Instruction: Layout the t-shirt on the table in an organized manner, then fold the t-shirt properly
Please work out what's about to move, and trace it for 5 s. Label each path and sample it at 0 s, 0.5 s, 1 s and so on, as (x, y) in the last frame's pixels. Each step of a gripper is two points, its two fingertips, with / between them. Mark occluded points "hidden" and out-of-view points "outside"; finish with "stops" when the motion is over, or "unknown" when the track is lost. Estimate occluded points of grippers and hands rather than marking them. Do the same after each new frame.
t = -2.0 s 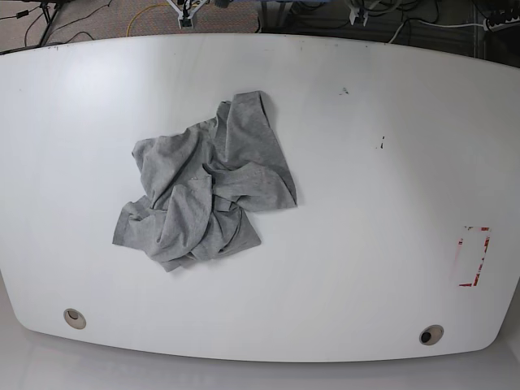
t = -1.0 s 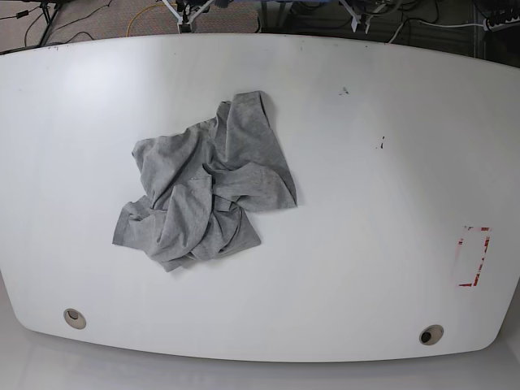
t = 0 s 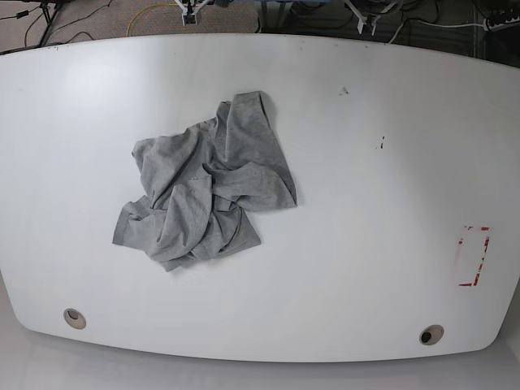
robot's left gripper: (361, 7)/(354, 6) outside outside outside (424, 8)/(414, 5) (439, 42)/(429, 40) (446, 88)/(424, 85) (439, 112)/(410, 108) (438, 121)/(408, 118) stops
robot's right gripper: (208, 0)/(205, 0) outside outside outside outside (175, 25)/(171, 25) (178, 85)/(168, 87) (213, 132)/(177, 145) (266, 154)/(236, 183) (273, 168)/(248, 196) (265, 174)/(253, 186)

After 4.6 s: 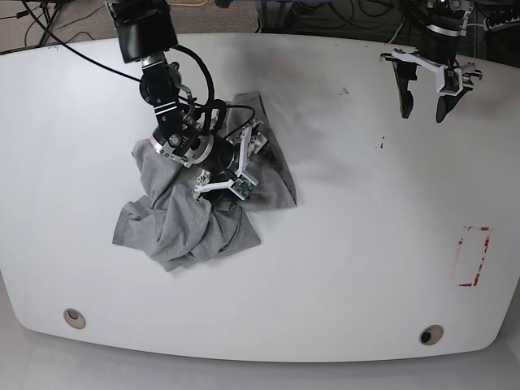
gray t-shirt: (206, 186) (203, 191) (200, 197) (218, 229) (234, 261) (245, 288) (253, 307) (242, 304) stops
robot's left gripper: (438, 121)/(409, 117) (439, 120)/(409, 116) (435, 127)/(406, 123) (413, 158)/(384, 153) (386, 191)/(356, 184) (355, 198)/(326, 189) (348, 198)/(321, 190) (337, 216)/(310, 209) (332, 239)/(306, 233) (331, 249)/(307, 243) (324, 261)/(300, 254)
robot's right gripper: (272, 169)/(247, 196) (261, 176)/(256, 181) (244, 206)/(242, 208) (244, 267)/(241, 270) (248, 357)/(245, 361) outside outside stops

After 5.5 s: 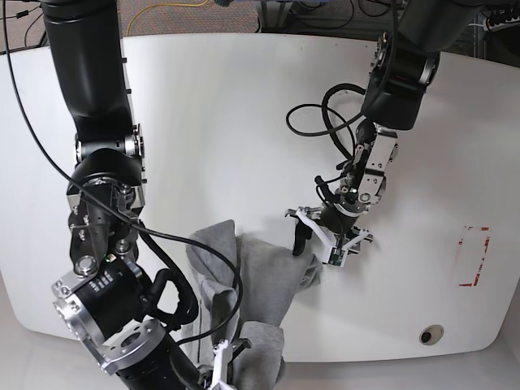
gray t-shirt: (246, 302) (248, 300) (250, 298) (254, 297) (254, 293) (254, 289) (257, 285) (268, 283) (284, 294) (299, 304) (282, 294)
robot's left gripper: (322, 261)/(298, 254) (315, 265)/(290, 257) (321, 274)/(295, 265) (323, 264)/(298, 255) (312, 268)/(294, 262) (299, 263)/(298, 263) (324, 254)/(323, 253) (381, 254)/(380, 254) (429, 278)/(428, 278) (480, 318)/(479, 318) (478, 312)/(477, 312)

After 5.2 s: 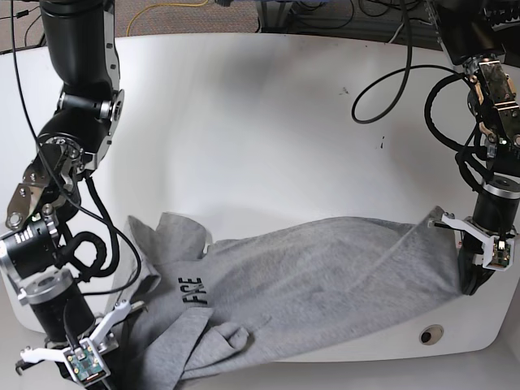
gray t-shirt: (275, 290) (253, 251) (239, 224) (241, 221) (241, 221) (241, 221) (241, 221) (243, 220) (253, 235) (279, 273) (287, 324)
robot's left gripper: (470, 292)/(469, 291) (451, 242)/(450, 242) (423, 201)/(423, 201) (393, 203)/(356, 193) (357, 212)/(324, 205) (334, 209)/(306, 201) (321, 205)/(318, 204) (343, 218)/(341, 217) (390, 254)/(387, 253) (472, 330)/(469, 331) outside
robot's right gripper: outside (118, 313)/(115, 314) (153, 235)/(150, 236) (159, 229)/(156, 231) (158, 231)/(155, 233) (158, 232)/(155, 233) (158, 232)/(155, 233) (158, 236)/(155, 237) (145, 275)/(142, 277) (119, 338)/(116, 339) outside

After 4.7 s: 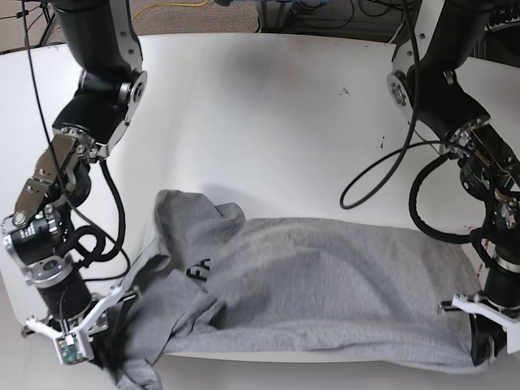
gray t-shirt: (291, 291) (284, 345) (277, 309) (273, 264) (271, 205) (278, 188) (285, 167) (291, 160) stops
robot's left gripper: (486, 365)/(483, 366) outside (493, 386)/(489, 386) (444, 287)/(441, 286) (431, 201)/(429, 200) (447, 147)/(444, 146) (466, 126)/(464, 125) (475, 122)/(472, 121) (477, 126)/(474, 125) (478, 134)/(475, 133) (474, 143)/(471, 142)
robot's right gripper: (107, 369)/(104, 370) outside outside (115, 281)/(112, 282) (139, 191)/(136, 193) (148, 158)/(145, 159) (167, 122)/(155, 126) (200, 93)/(163, 106) (195, 124)/(159, 139) (190, 149)/(155, 162) (214, 130)/(181, 145)

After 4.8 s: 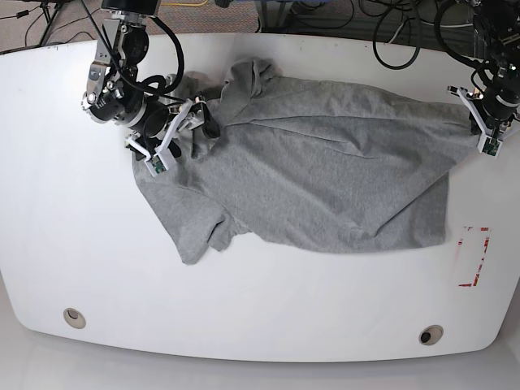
robot's left gripper: (477, 137)/(474, 136) (474, 142)/(472, 141) (475, 143)/(472, 142) (475, 147)/(473, 146) (476, 153)/(474, 152) (486, 148)/(461, 136) (493, 146)/(468, 136) (508, 187)/(481, 179) (516, 228)/(492, 232) (477, 235)/(455, 238) (461, 222)/(440, 227)
robot's right gripper: (213, 139)/(180, 155) (206, 131)/(195, 136) (198, 88)/(190, 93) (176, 77)/(168, 83) (169, 132)/(139, 148) (156, 154)/(127, 161) (162, 166)/(135, 170) (191, 167)/(168, 172) (182, 166)/(180, 167) stops

